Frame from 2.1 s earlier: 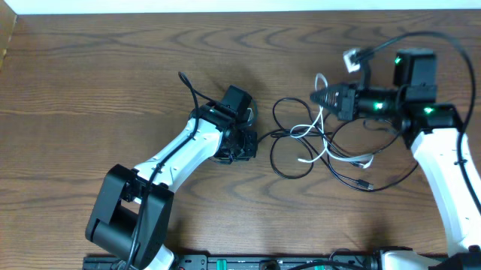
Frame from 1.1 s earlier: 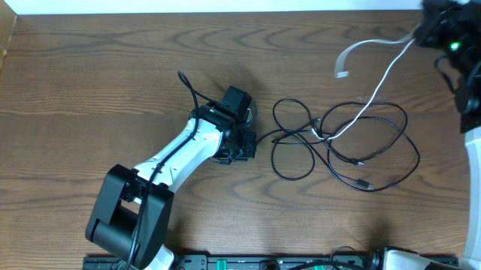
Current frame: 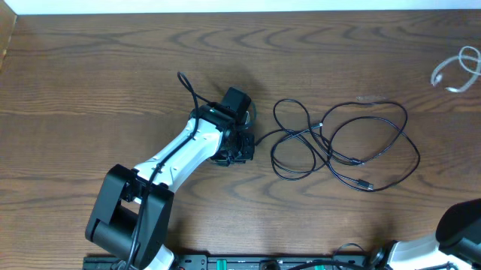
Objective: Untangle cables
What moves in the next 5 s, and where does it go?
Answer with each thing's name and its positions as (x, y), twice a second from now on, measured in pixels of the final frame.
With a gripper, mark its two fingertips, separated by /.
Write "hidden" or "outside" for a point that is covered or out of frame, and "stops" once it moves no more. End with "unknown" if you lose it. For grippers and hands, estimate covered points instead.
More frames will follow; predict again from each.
white cable: (459, 70) (475, 135) (476, 144) (475, 137) (472, 131) (472, 131) (472, 131) (472, 131) hidden (472, 131) (472, 131)
long black cable: (331, 138) (331, 138) (331, 138) (331, 138) (331, 138) (331, 138) (331, 138) (331, 141) (338, 86) (371, 89) (423, 105)
robot's left gripper: (244, 158)/(245, 158) (244, 158)/(245, 158) (244, 158)/(245, 158) (244, 159)/(245, 159) (236, 158)/(241, 158) (209, 160)/(219, 161) (189, 159)/(199, 158) stops
robot's right gripper: outside outside outside outside (441, 95)/(462, 109) (346, 128)/(370, 126) (313, 151)/(333, 144) (319, 145)/(319, 145) (379, 5)/(379, 5) outside outside

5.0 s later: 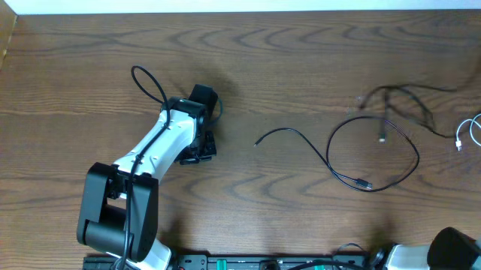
long black cable: (423, 105) (454, 124) (452, 127) (424, 120) (424, 120) (424, 121) (424, 121) (424, 123) (423, 128) (418, 136) (415, 140)
robot's right gripper: outside outside outside (443, 74)/(463, 84) (424, 113)/(435, 118) (424, 122)/(434, 126) (422, 126)/(434, 131) (421, 129)/(434, 134) (419, 135)/(419, 135) (397, 128)/(398, 129) (432, 124)/(443, 131)

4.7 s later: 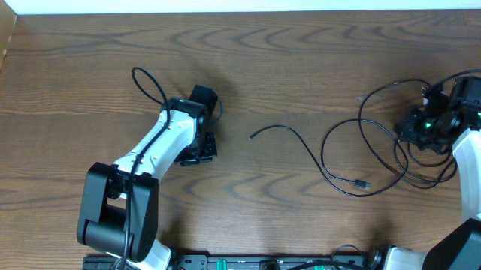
long black cable: (415, 140) (415, 140) (416, 140) (416, 140) (424, 139) (436, 138) (448, 137) (451, 140) stops
robot's right gripper: (394, 127)/(398, 129) (426, 119)/(442, 126) (438, 144)/(451, 157) (440, 141)/(448, 155) (441, 142)/(447, 155) (444, 150)/(444, 150) outside outside (374, 137)/(400, 148) (329, 160)/(357, 163) (305, 166)/(327, 160)

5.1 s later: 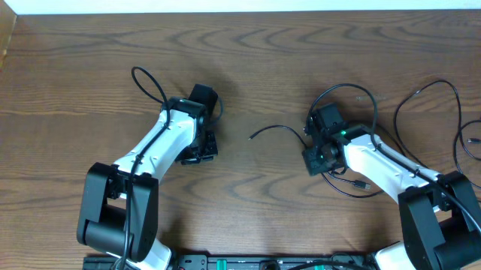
long black cable: (451, 140) (451, 140) (451, 140) (458, 140) (463, 141) stops
short black cable: (344, 157) (347, 154) (365, 116) (436, 79) (466, 113) (456, 140) stops
robot's left gripper: (193, 160)/(203, 158) (194, 160)/(204, 158) (194, 160)/(204, 159) (194, 160)/(204, 159) (194, 161)/(204, 159) (194, 161)/(204, 159) (197, 129)/(214, 127) (158, 148)/(183, 142) (150, 149)/(177, 141) (138, 161)/(176, 152) (138, 161)/(177, 152)
robot's right gripper: (309, 165)/(324, 161) (324, 162)/(324, 162) (328, 116)/(328, 116) (444, 65)/(444, 65) outside outside (404, 94)/(425, 103) (338, 116)/(366, 116) (327, 117)/(361, 115) (342, 132)/(384, 129) (341, 132)/(384, 129)

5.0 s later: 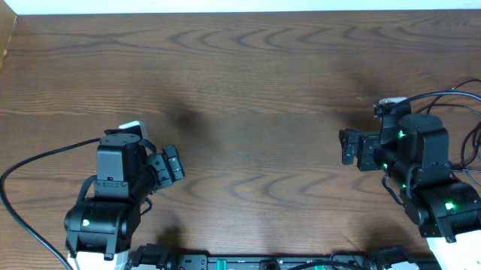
robot's left gripper: (138, 161)/(177, 152) (138, 161)/(177, 151) (138, 161)/(177, 151) (138, 161)/(177, 151) (138, 161)/(177, 151) (138, 161)/(177, 151) (138, 161)/(177, 151) (138, 161)/(177, 151) (134, 164)/(174, 156) (138, 163)/(176, 159) (139, 148)/(176, 147)
robot's right gripper: (341, 132)/(384, 129) (373, 119)/(421, 121) (413, 107)/(469, 114) (391, 127)/(441, 131) (377, 141)/(422, 144) (357, 152)/(400, 149) stops

